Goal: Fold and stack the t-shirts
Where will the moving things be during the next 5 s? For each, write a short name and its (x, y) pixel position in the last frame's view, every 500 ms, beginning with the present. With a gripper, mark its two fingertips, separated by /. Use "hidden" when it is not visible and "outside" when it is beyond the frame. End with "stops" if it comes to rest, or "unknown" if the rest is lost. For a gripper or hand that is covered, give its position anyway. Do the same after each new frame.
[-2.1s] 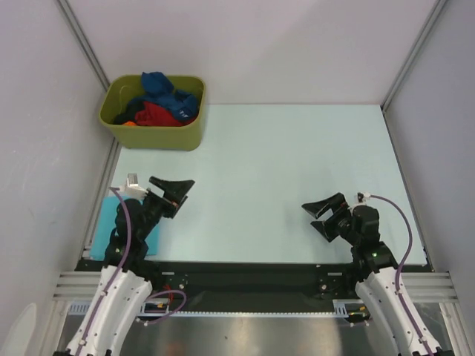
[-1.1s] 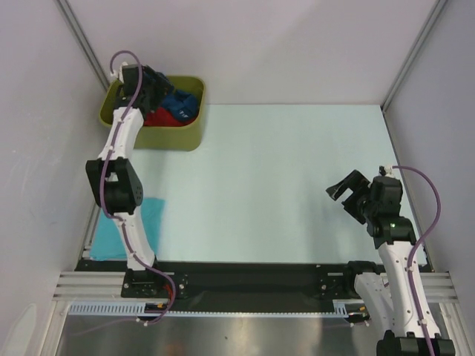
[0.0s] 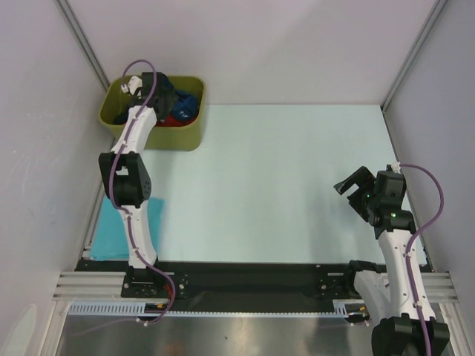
dark blue Mickey Mouse t-shirt: (168, 99) (168, 99) (179, 77) (185, 78) (186, 89) (185, 94) (184, 93) (179, 84) (159, 51) (156, 56) (199, 127)
red t-shirt: (163, 116) (163, 116) (173, 97) (177, 97) (179, 106) (181, 111) (180, 111) (180, 112) stops
robot's left gripper: (168, 114)/(174, 102) (174, 112)/(175, 112) (177, 66)/(177, 66) (171, 59)/(171, 59) (171, 89)/(174, 81) (175, 95)/(178, 88) (172, 83)/(172, 83) (163, 53)/(163, 53) outside outside outside
robot's right gripper: (336, 186)/(353, 204) (335, 187)/(350, 206) (321, 181)/(337, 197) (320, 186)/(338, 201) (321, 190)/(338, 206) (320, 190)/(338, 206) (319, 191)/(338, 206) (315, 192)/(335, 206) (316, 194)/(335, 208) (310, 195)/(329, 209) (304, 199)/(323, 210)

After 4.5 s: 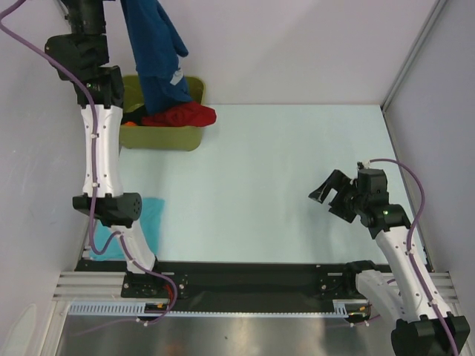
dark blue Mickey Mouse t-shirt: (156, 56) (202, 133) (267, 158) (290, 170) (276, 194) (276, 194) (276, 194) (270, 190) (233, 172) (171, 159) (169, 178)
robot's left gripper: outside outside (284, 86)/(284, 86) (262, 131)/(262, 131) (203, 209)/(222, 202) (215, 216)/(231, 212) (225, 218)/(232, 217) (225, 215)/(225, 215) (187, 158)/(187, 158) (66, 146)/(66, 146) (101, 128)/(101, 128)
robot's right gripper: (310, 195)/(329, 209) (304, 199)/(323, 210) (305, 201)/(324, 212) (304, 204)/(324, 214) (299, 207)/(318, 217) (289, 190)/(304, 196) (289, 196)/(298, 199) (292, 194)/(292, 194) (277, 118)/(277, 118) (253, 59)/(253, 59) (231, 52)/(231, 52)

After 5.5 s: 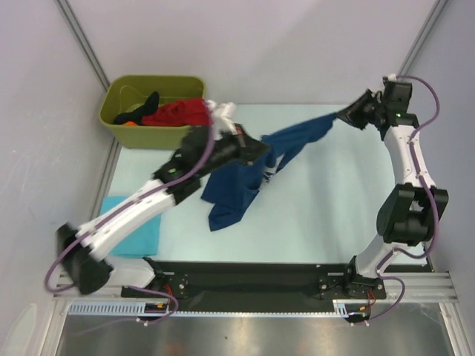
dark blue Mickey Mouse t-shirt: (254, 168) (267, 179) (279, 191) (282, 194) (282, 194) (282, 194) (285, 192) (290, 190) (291, 160) (283, 110) (292, 108)
robot's left gripper: (269, 146)/(269, 146) (319, 170)/(337, 177) (205, 179)/(218, 176) (168, 192)/(181, 187) (166, 205)/(179, 199) (166, 210)/(185, 203) (196, 224)/(213, 217) (215, 218)/(218, 217) (207, 136)/(207, 136) (191, 49)/(191, 49) (173, 68)/(173, 68)
robot's right gripper: (335, 115)/(335, 115) (355, 147)/(362, 153) (292, 139)/(306, 141) (203, 182)/(215, 178) (208, 194)/(217, 191) (211, 193)/(214, 192) (244, 146)/(244, 146) (320, 151)/(320, 151) (381, 108)/(381, 108) (446, 17)/(446, 17) (468, 53)/(468, 53)

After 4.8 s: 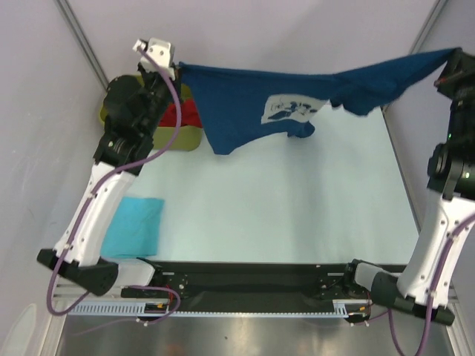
dark blue Mickey Mouse t-shirt: (289, 99) (297, 125) (293, 112) (311, 77) (297, 158) (286, 191) (285, 196) (283, 199) (283, 201) (283, 200) (279, 186)
robot's left gripper: (181, 65)/(181, 65) (168, 47)/(168, 47) (197, 35)/(197, 35) (172, 38)/(172, 38) (95, 55)/(95, 55) (187, 104)/(187, 104) (221, 138)/(221, 138) (217, 127)/(217, 127) (216, 131)/(216, 131) (218, 124)/(218, 124) (227, 105)/(229, 105)
robot's right gripper: (459, 49)/(459, 49) (470, 29)/(470, 29) (449, 21)/(449, 21) outside outside (419, 89)/(419, 89) (375, 119)/(375, 119) (363, 132)/(363, 132) (359, 156)/(359, 156) (366, 132)/(366, 132) (367, 113)/(367, 113)

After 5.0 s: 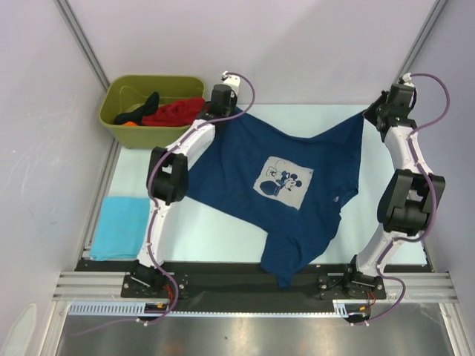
robot's left gripper: (226, 106)/(231, 107) (219, 96)/(241, 99) (220, 140)/(238, 144) (213, 192)/(231, 192) (189, 185)/(205, 179) (188, 183)/(198, 179) (172, 177)/(189, 169) (171, 189)/(182, 183) (172, 191)/(181, 187) (176, 189)/(176, 189) (175, 188)/(175, 188)
robot's right gripper: (367, 112)/(367, 112) (363, 100)/(372, 108) (323, 173)/(337, 182) (323, 209)/(337, 220) (341, 195)/(352, 206) (342, 192)/(351, 199) (340, 193)/(356, 205) (318, 227)/(335, 238) (314, 242)/(327, 251) (316, 246)/(321, 249) (287, 188)/(294, 195)

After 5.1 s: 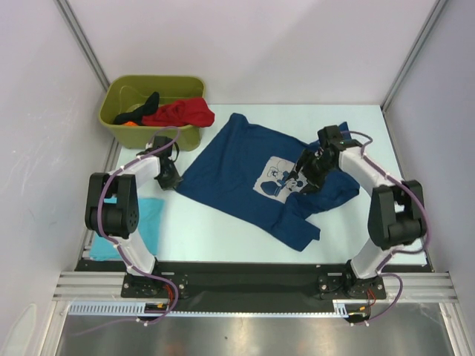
dark blue Mickey Mouse t-shirt: (274, 177) (273, 177) (272, 177) (271, 176) (271, 174) (272, 174) (272, 174) (272, 174) (272, 173) (273, 172) (276, 165)
robot's left gripper: (175, 188)/(175, 188) (174, 189)/(174, 189) (174, 196)/(174, 196) (174, 200)/(174, 200) (178, 203)/(178, 203) (179, 205)/(179, 205) (180, 205)/(180, 205) (182, 200)/(182, 200) (182, 200)/(182, 200) (183, 200)/(183, 200) (189, 201)/(189, 201)
robot's right gripper: (287, 180)/(300, 192) (337, 181)/(347, 189) (324, 150)/(339, 156) (317, 131)/(333, 136) (316, 119)/(332, 124) (316, 96)/(326, 106) (339, 123)/(354, 132) (350, 159)/(361, 164) (351, 158)/(359, 161) (356, 149)/(356, 149) (355, 132)/(360, 134)

